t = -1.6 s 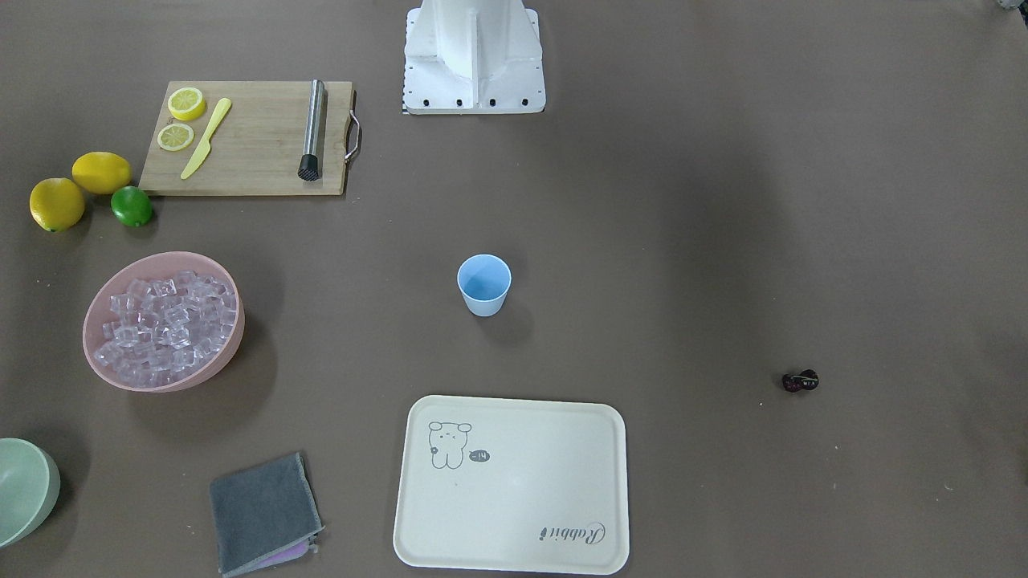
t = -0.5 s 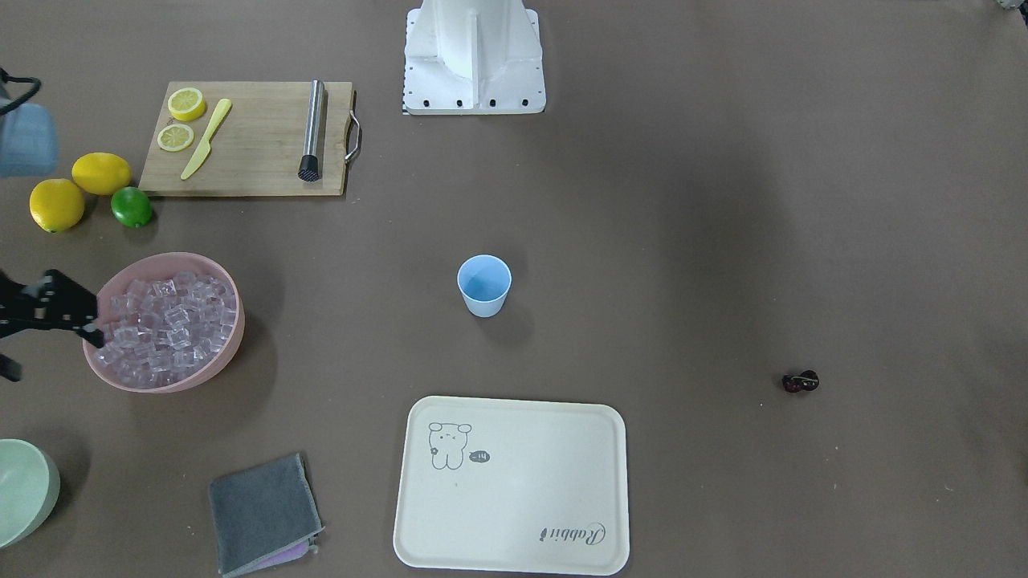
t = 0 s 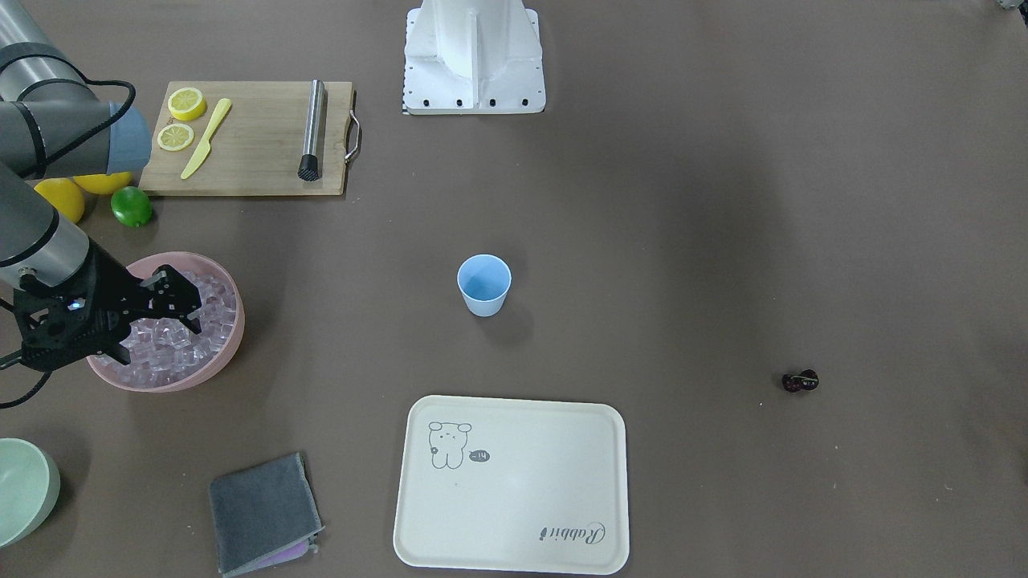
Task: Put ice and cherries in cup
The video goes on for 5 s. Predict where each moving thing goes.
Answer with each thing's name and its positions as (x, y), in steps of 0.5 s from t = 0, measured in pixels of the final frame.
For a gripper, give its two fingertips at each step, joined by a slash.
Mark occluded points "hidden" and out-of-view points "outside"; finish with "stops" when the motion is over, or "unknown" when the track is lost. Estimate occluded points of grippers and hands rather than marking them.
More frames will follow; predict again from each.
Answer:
clear ice cube: (178, 336) (178, 336) (178, 336) (178, 336) (178, 335) (177, 335) (177, 334) (229, 332) (310, 320) (396, 304) (483, 288)
robot's right gripper: (197, 331)/(133, 359) (203, 330)/(145, 354) (197, 325)/(140, 348) (203, 321)/(148, 345) (209, 324)/(156, 347) (199, 330)/(168, 343) (191, 332)/(173, 340) (210, 328)/(193, 337) (377, 309)/(360, 316) (479, 289)/(462, 294) (496, 284)/(480, 289)

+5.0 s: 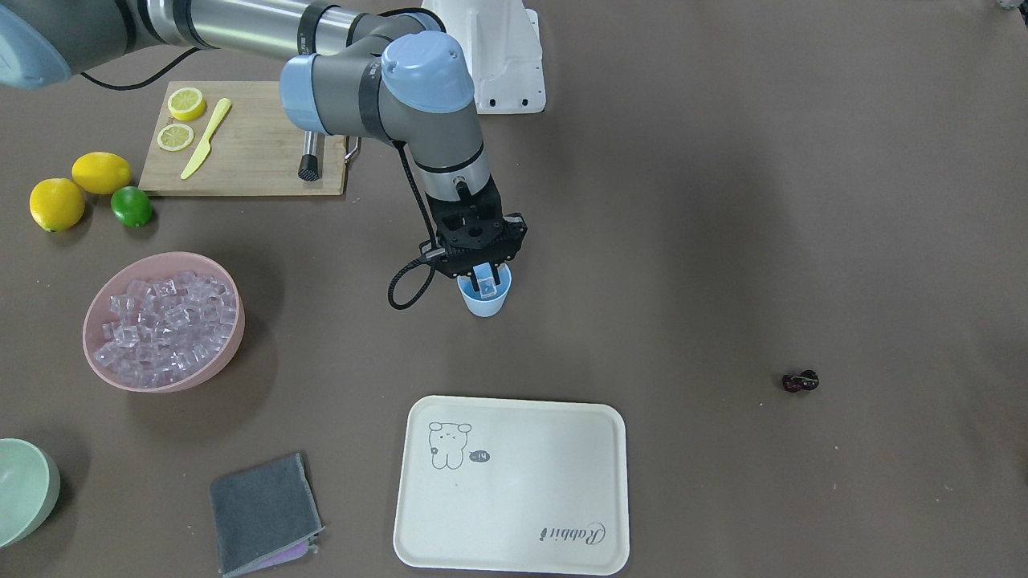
clear ice cube: (175, 316) (175, 316) (175, 316) (175, 316) (175, 316) (175, 316) (176, 314) (177, 313) (177, 312) (180, 312) (218, 314)
robot's right gripper: (497, 283)/(480, 289) (502, 276)/(484, 282) (497, 285)/(444, 301) (331, 315)/(267, 339) (156, 312)/(92, 340) (169, 306)/(110, 333) (189, 303)/(133, 330) (197, 299)/(151, 323) (201, 300)/(159, 323) (195, 307)/(170, 320) (192, 306)/(175, 316)

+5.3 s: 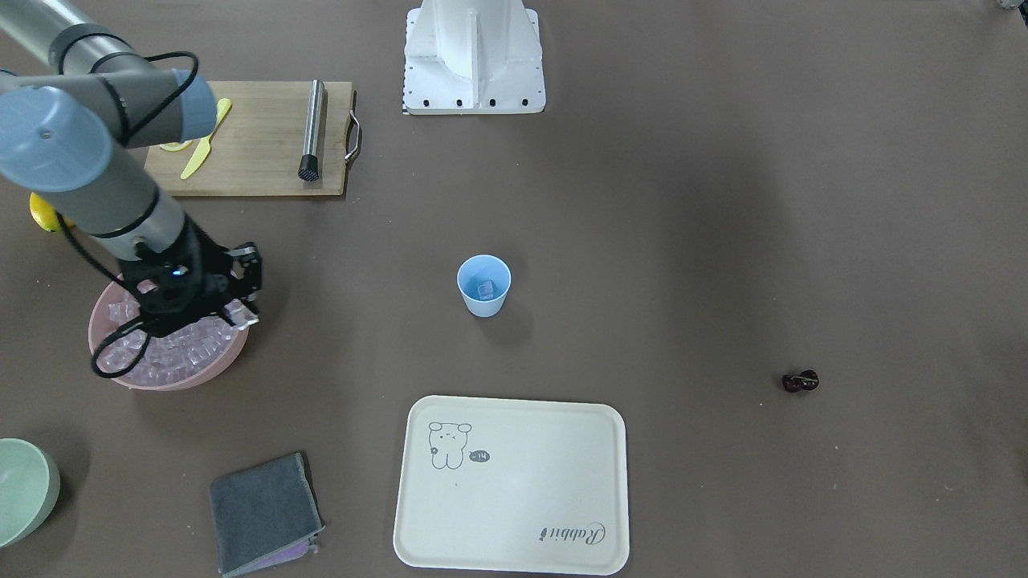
clear ice cube: (241, 315) (385, 312) (512, 308) (493, 286) (483, 277) (482, 282) stops
robot's right gripper: (250, 312)/(232, 321) (468, 316)/(449, 322) (522, 303)/(504, 308) (492, 281)/(474, 286) (495, 271)/(478, 276) (488, 282)/(458, 291) (386, 283)/(318, 308) (241, 304)/(169, 331) (202, 322)/(128, 343) (179, 323)/(107, 341) (175, 323)/(107, 340)

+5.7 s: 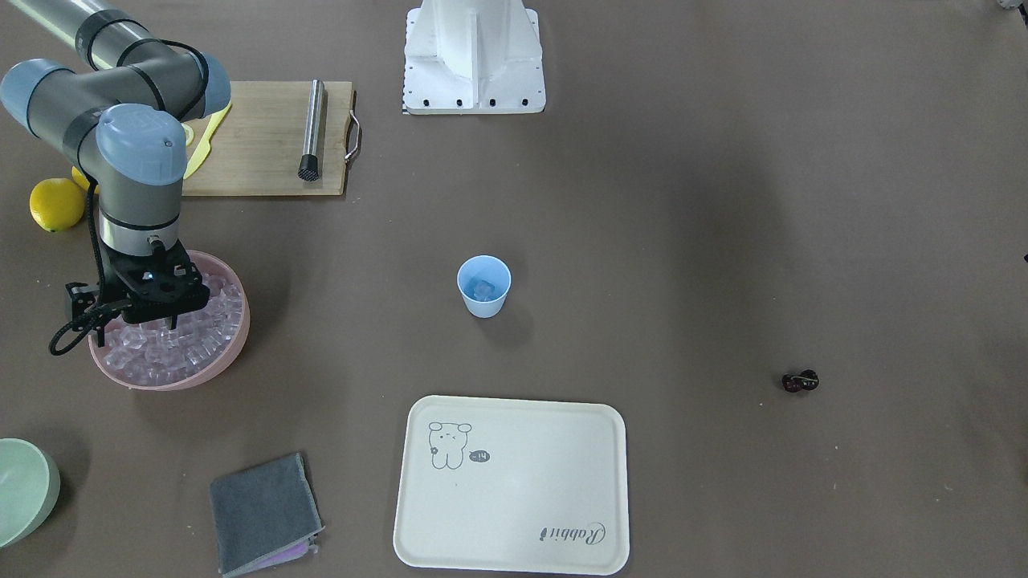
robot's right gripper: (170, 327)/(103, 343) (171, 328)/(108, 344) (164, 332)/(115, 344) (161, 334)/(114, 345) (158, 335)/(117, 345) (153, 338)/(118, 346) (147, 341)/(113, 349) (151, 340)/(110, 349) (152, 341)/(110, 350) (150, 342)/(108, 351) (145, 345)/(112, 352)

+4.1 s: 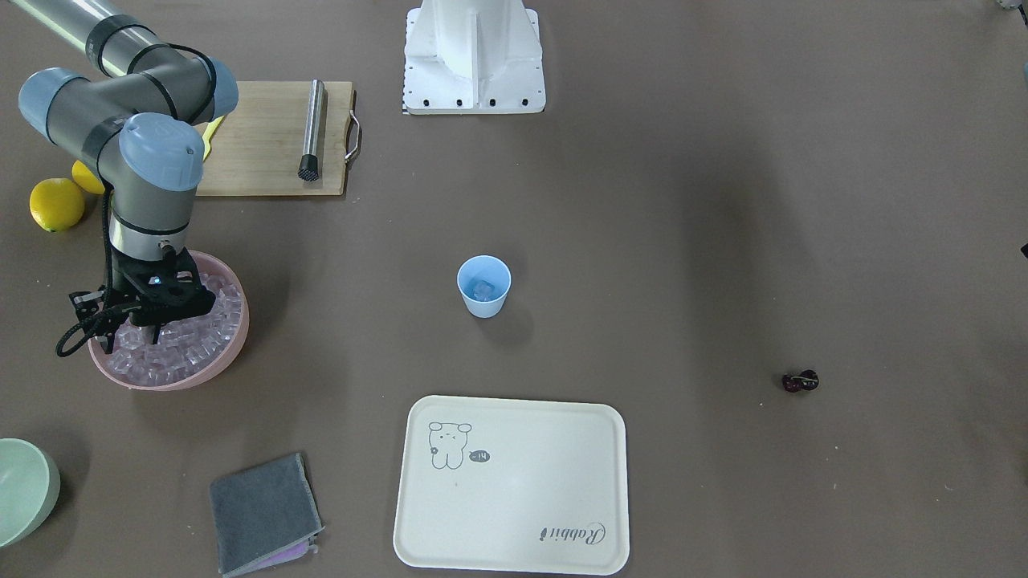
clear ice cube: (133, 337) (131, 339) (129, 340) (126, 335) (123, 328) (211, 309) (370, 274) (466, 259) (474, 269) (479, 278) (480, 283)
robot's left gripper: outside outside outside outside outside outside outside outside outside outside/(1015, 290) outside/(1012, 290)
robot's right gripper: (151, 341)/(109, 351) (150, 342)/(109, 351) (143, 345)/(113, 352) (139, 347)/(118, 351) (132, 343)/(111, 348) (194, 320)/(172, 324) (395, 271)/(376, 274) (508, 267)/(491, 271) (496, 289)/(478, 293) (487, 293)/(469, 296) (496, 289)/(449, 297)

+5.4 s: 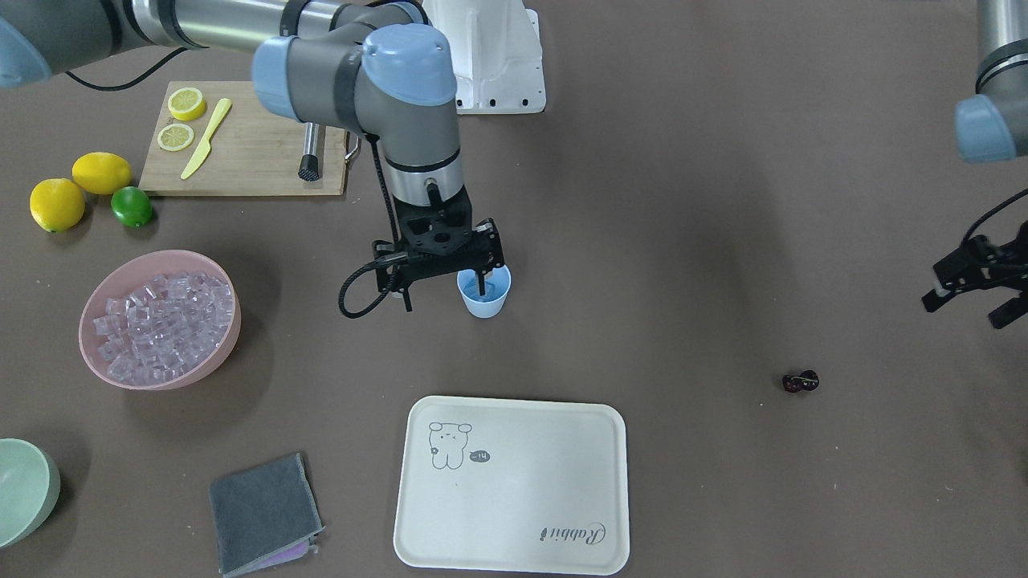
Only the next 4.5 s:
dark red cherries: (800, 380) (800, 380) (800, 380) (800, 380) (800, 380) (768, 384) (734, 387) (688, 381) (598, 335) (508, 289)
robot's left gripper: (1002, 328)/(937, 312) (898, 365)/(836, 352) (867, 385)/(808, 371) (841, 390)/(784, 378) (829, 388)/(775, 377) (814, 392)/(787, 387) (798, 399)/(777, 396) (681, 373)/(660, 368) (533, 290)/(522, 287) (497, 269)/(486, 265)
robot's right gripper: (476, 295)/(410, 310) (204, 342)/(120, 374) outside outside outside outside outside outside outside outside

